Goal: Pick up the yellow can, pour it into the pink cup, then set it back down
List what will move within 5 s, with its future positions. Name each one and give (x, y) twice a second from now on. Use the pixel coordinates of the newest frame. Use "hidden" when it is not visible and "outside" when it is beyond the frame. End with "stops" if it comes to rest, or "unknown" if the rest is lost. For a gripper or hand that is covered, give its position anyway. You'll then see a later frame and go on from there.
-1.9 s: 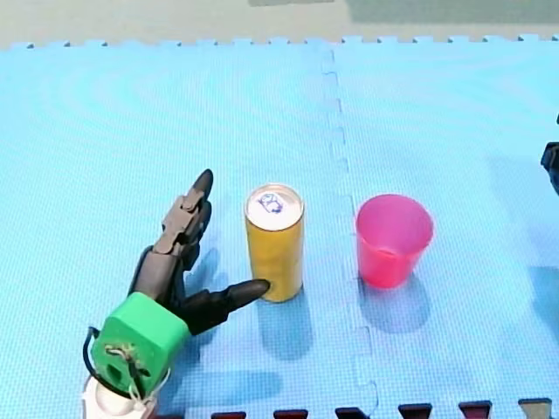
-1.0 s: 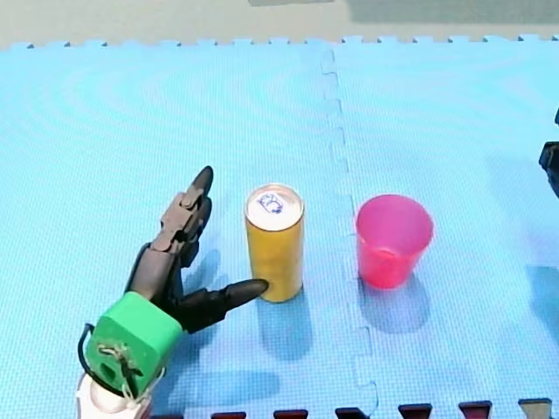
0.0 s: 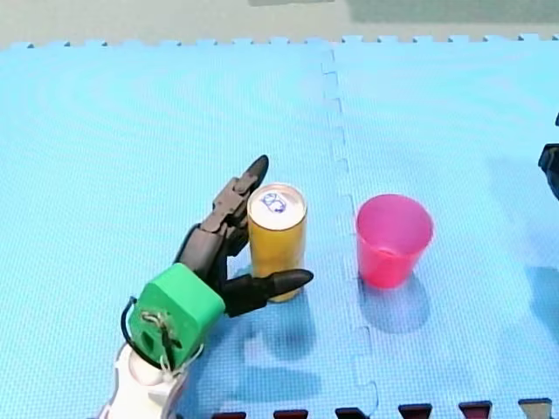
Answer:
yellow can: (277, 244) (283, 244) (285, 245) (283, 245) (277, 238) (267, 196) (268, 160) (266, 129) (271, 106) (293, 95) (324, 102)
robot's left hand: (290, 225) (303, 231) (306, 243) (300, 240) (295, 238) (286, 184) (288, 153) (282, 122) (285, 100) (311, 94) (344, 104)
robot's right hand: outside outside outside outside outside outside outside (557, 175) (557, 176) (554, 176) (552, 174)

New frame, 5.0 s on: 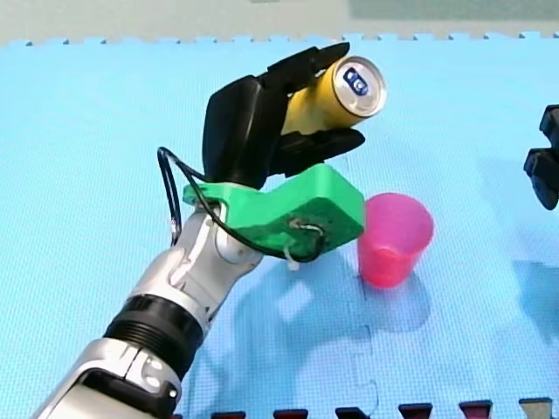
yellow can: (326, 102) (332, 123) (332, 132) (325, 130) (322, 131) (321, 132) (322, 136) (320, 135) (322, 137) (317, 127) (279, 103)
robot's left hand: (345, 106) (353, 124) (343, 131) (340, 137) (340, 140) (339, 142) (339, 148) (335, 148) (337, 150) (335, 132) (300, 105)
robot's right hand: (552, 174) (550, 173) (548, 174) (545, 176) (544, 178) (542, 179) (542, 180) (544, 180) (545, 179) (548, 180) (553, 180)

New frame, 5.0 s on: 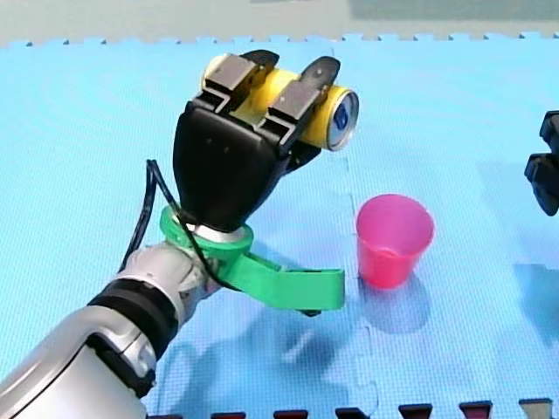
yellow can: (280, 102) (265, 110) (255, 127) (247, 153) (245, 169) (246, 178) (247, 195) (257, 224) (256, 235) (253, 234) (250, 234)
robot's left hand: (302, 106) (281, 108) (271, 117) (263, 144) (262, 160) (262, 165) (265, 179) (277, 213) (279, 226) (275, 227) (271, 227)
robot's right hand: (553, 180) (554, 179) (555, 179) (555, 179) (554, 177) (554, 176) (556, 177) (557, 178) outside outside outside

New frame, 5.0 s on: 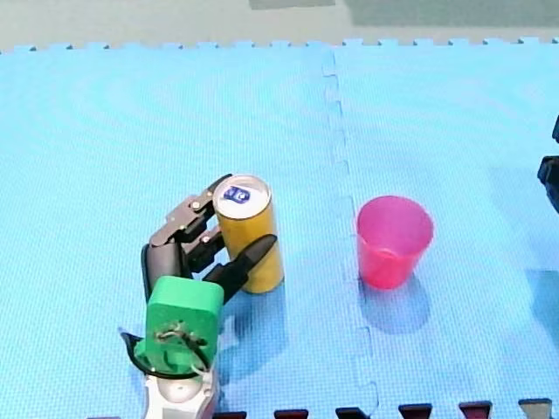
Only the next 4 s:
robot's left hand: (271, 227) (270, 224) (241, 227) (241, 227) (240, 222) (235, 223) (222, 231) (205, 229) (207, 227)

